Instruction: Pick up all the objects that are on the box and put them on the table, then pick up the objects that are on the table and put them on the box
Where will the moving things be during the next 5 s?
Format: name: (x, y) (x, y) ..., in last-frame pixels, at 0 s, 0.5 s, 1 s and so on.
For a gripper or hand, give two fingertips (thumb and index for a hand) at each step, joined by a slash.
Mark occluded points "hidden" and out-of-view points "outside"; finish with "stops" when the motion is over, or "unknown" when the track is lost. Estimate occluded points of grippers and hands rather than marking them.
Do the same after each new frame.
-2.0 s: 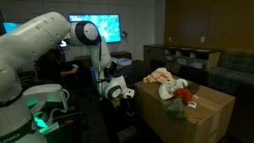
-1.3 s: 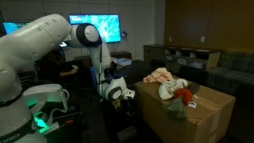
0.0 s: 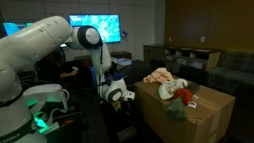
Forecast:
human hand (holding controller) on the left: (76, 69)/(78, 71) (75, 69)/(77, 71) (73, 64)/(75, 66) (70, 61)/(72, 62) (67, 53)/(69, 55) (68, 47)/(70, 49) (72, 46)/(75, 47) (77, 49)/(79, 51) (78, 52)/(81, 54) (79, 52)/(82, 54) (78, 48)/(81, 50)
human hand on the right: outside outside (65, 73)/(64, 76) (66, 73)/(65, 76) (67, 72)/(66, 75) (69, 72)/(68, 75) stops
gripper: (132, 116)/(127, 110) (132, 116)/(129, 111) (132, 115)/(129, 112) (131, 113)/(130, 112) (131, 109)/(130, 108) (130, 100)/(129, 100) (134, 87)/(133, 87) (140, 80)/(139, 80) (148, 84)/(148, 84) (154, 87)/(153, 86) (158, 87)/(154, 85)

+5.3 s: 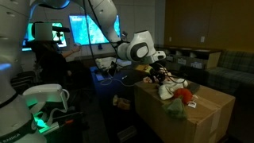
peach cloth: (159, 76) (159, 76) (159, 76) (159, 76) (159, 77) (160, 77) (161, 77) (161, 77) (157, 72) (146, 64) (135, 59)
human hand (holding controller) on the left: (78, 46)/(81, 47) (80, 45)/(83, 46) (83, 46)/(85, 47) (84, 49)/(86, 51) (85, 52)/(88, 54) (84, 50)/(87, 52) (83, 47)/(85, 49) (80, 43)/(83, 45) (75, 36)/(78, 38) (67, 33)/(70, 34) (60, 35)/(63, 36)
gripper: (162, 85)/(154, 83) (165, 75)/(154, 73) (159, 70)/(149, 68) (158, 68)/(148, 67) (164, 72)/(154, 71) (167, 77)/(158, 76) (167, 78)/(162, 77) (163, 75)/(162, 75) (157, 65)/(155, 64) (147, 53)/(146, 53) (135, 42)/(133, 41)

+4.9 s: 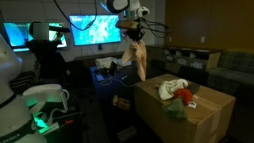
peach cloth: (137, 57) (130, 66) (123, 74) (122, 84) (121, 94) (120, 105) (121, 118) stops
human hand (holding controller) on the left: (60, 34)/(62, 35) (62, 40)/(65, 41) (65, 46)/(68, 47) (67, 48)/(69, 49) (68, 50)/(71, 51) (69, 50)/(71, 52) (69, 48)/(71, 49) (73, 51)/(75, 53) (74, 55)/(76, 57) (76, 58)/(78, 59) (75, 59)/(77, 61)
gripper: (138, 45)/(136, 44) (128, 40)/(126, 40) (124, 59)/(123, 59) (121, 81)/(119, 80) (120, 87)/(118, 86) (122, 89)/(118, 87) (125, 85)/(116, 81) (118, 79)/(109, 76) (113, 82)/(105, 79) (117, 86)/(109, 83) (118, 90)/(110, 87)

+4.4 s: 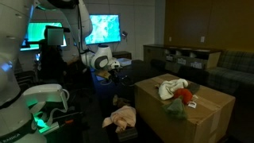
brown plush toy: (121, 103) (121, 103) (121, 103) (121, 103) (121, 103) (121, 103) (121, 103) (121, 104) (121, 104) (121, 102) (121, 96)
human hand (holding controller) on the left: (76, 57)/(79, 59) (75, 59)/(78, 61) (75, 61)/(77, 63) (75, 62)/(77, 64) (75, 64)/(77, 66) (75, 65)/(77, 67) (74, 65)/(76, 67) (73, 64)/(75, 66) (72, 63)/(74, 65) (71, 57)/(73, 59) (70, 51)/(72, 53)
gripper: (116, 85)/(108, 82) (117, 90)/(110, 87) (118, 94)/(111, 91) (118, 98)/(111, 95) (121, 99)/(113, 97) (125, 100)/(116, 99) (126, 102)/(118, 101) (124, 105)/(118, 104) (122, 104)/(120, 104) (121, 102)/(120, 102) (120, 94)/(119, 93)

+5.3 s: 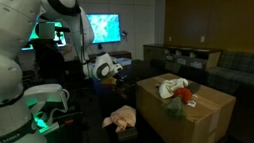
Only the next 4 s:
brown plush toy: (121, 91) (130, 80) (139, 71) (151, 71) (160, 76) (162, 78) stops
human hand (holding controller) on the left: (69, 48)/(72, 50) (74, 46)/(76, 47) (79, 45)/(82, 47) (84, 49)/(87, 51) (83, 49)/(85, 50) (77, 43)/(80, 44) (66, 33)/(68, 34) (52, 24)/(54, 25) (39, 27)/(42, 25)
gripper: (121, 88)/(119, 88) (126, 75)/(125, 75) (137, 67)/(136, 67) (149, 68)/(148, 68) (159, 75)/(158, 75) (164, 74)/(159, 75) (164, 58)/(153, 59) (152, 49)/(141, 50) (130, 42)/(121, 44)

